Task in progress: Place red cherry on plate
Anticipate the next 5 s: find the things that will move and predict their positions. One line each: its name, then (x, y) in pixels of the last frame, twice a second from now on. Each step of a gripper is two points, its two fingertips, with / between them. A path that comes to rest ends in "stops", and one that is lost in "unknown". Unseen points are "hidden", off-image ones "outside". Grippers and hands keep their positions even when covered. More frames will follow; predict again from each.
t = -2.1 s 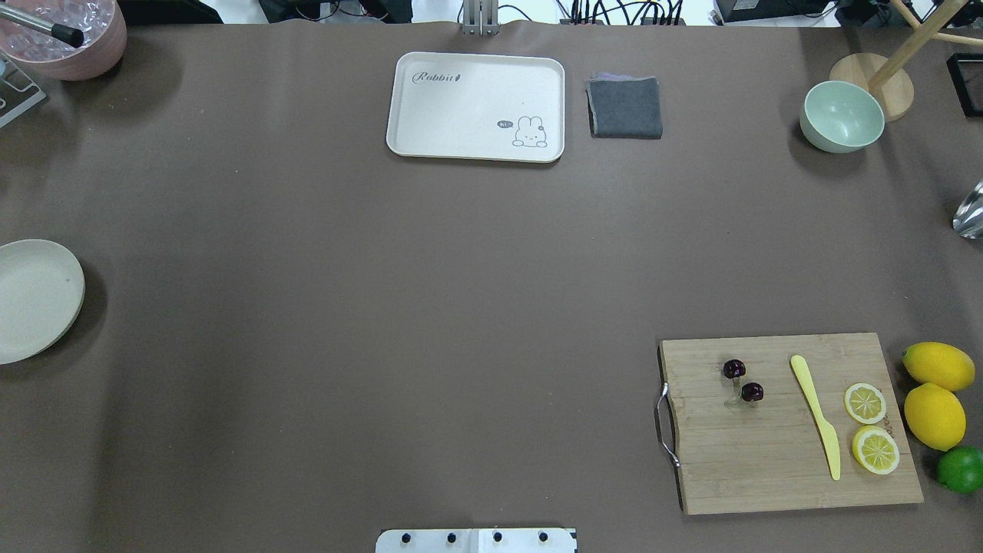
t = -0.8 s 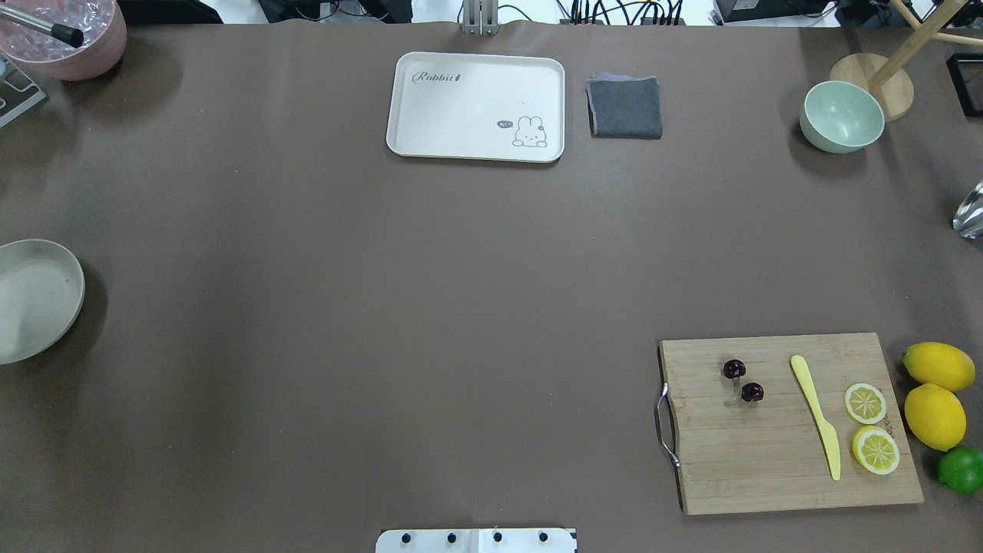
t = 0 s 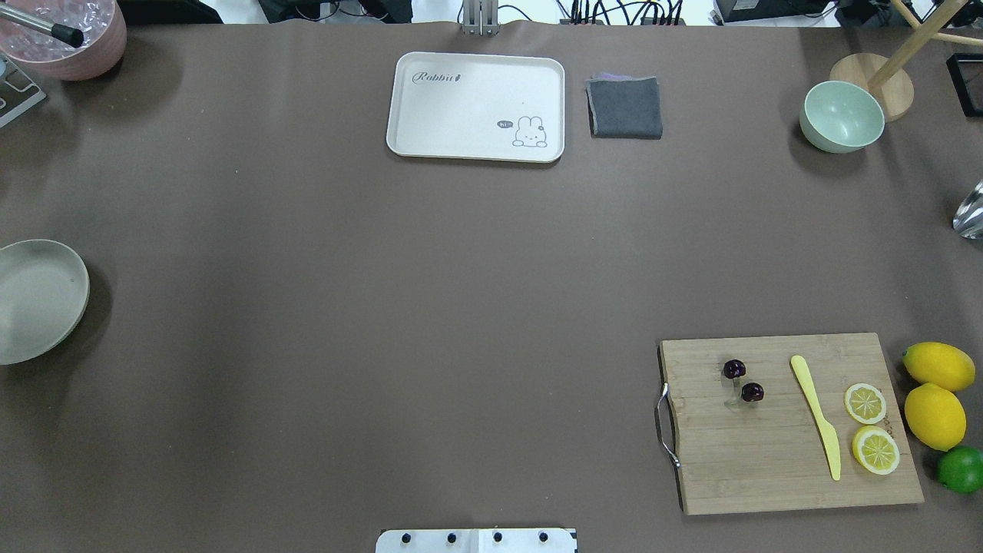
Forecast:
round cream plate: (20, 301) (21, 312) (38, 259) (71, 197) (167, 173) (319, 191) (460, 238) (474, 277) (472, 293) stops
robot's left gripper: outside outside outside (15, 204)/(17, 203) (163, 194)/(165, 193) (310, 209)/(312, 208) (407, 263)/(409, 262) (420, 301)/(422, 300) (417, 314)/(420, 313) (379, 310)/(425, 288) (348, 266)/(400, 241)
robot's right gripper: outside outside outside outside outside (892, 175)/(951, 166) (817, 190)/(875, 186) (774, 216)/(831, 210) (752, 232)/(807, 225) (720, 269)/(774, 261) (704, 342)/(755, 332)

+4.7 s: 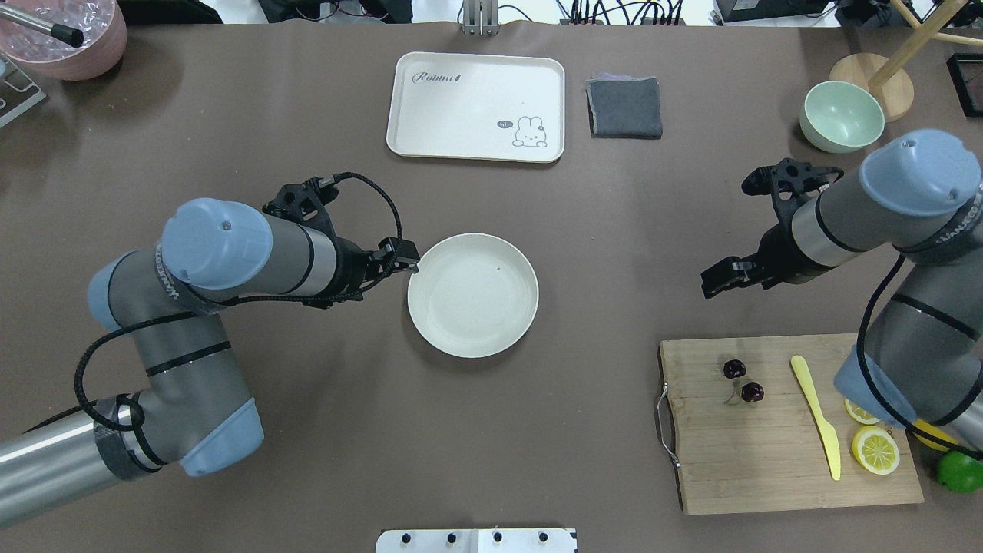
pair of dark red cherries: (743, 383) (743, 383) (743, 383) (743, 383) (743, 382) (741, 377) (708, 345) (604, 326) (527, 297) (494, 303) (478, 316)
robot's left gripper: (366, 294)/(417, 268) (346, 262)/(398, 237) (346, 262)/(397, 237) (347, 263)/(399, 239) (348, 264)/(400, 240) (349, 265)/(400, 240) (344, 260)/(396, 237) (288, 218)/(342, 211) (195, 168)/(252, 177) (153, 160)/(210, 173) (149, 161)/(206, 174)
robot's right gripper: (709, 292)/(762, 283) (703, 355)/(754, 344) (707, 367)/(756, 355) (717, 373)/(752, 364) (716, 372)/(748, 364) (725, 357)/(740, 354) (694, 332)/(710, 329) (588, 313)/(605, 311) (516, 284)/(533, 282) (480, 288)/(496, 286) (467, 304)/(483, 301)

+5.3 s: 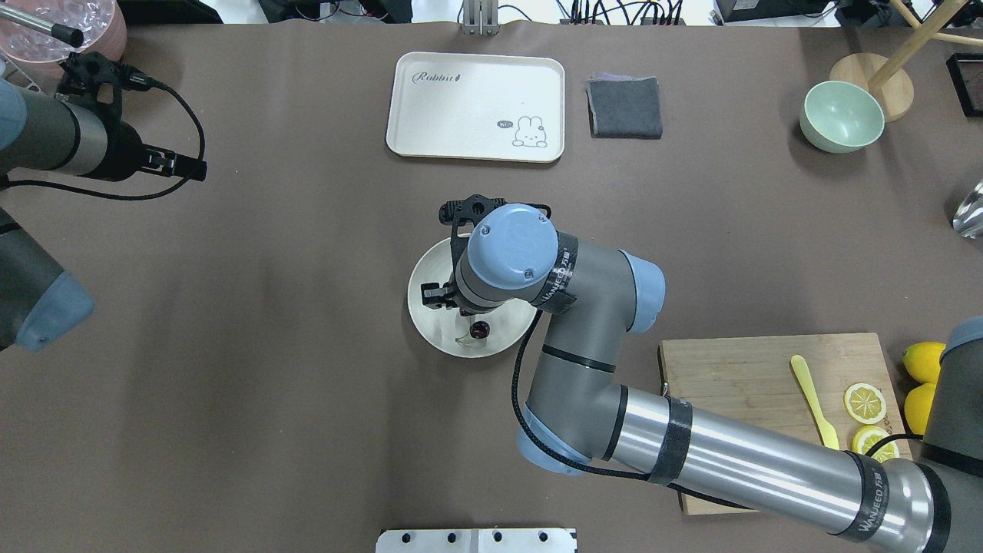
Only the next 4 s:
robot's left gripper: (148, 162)/(205, 175) (125, 169)/(183, 182) outside/(55, 166) outside outside outside outside outside outside
robot's right gripper: (453, 303)/(479, 300) (465, 263)/(526, 260) (620, 212)/(686, 198) (849, 174)/(916, 149) outside outside outside outside outside

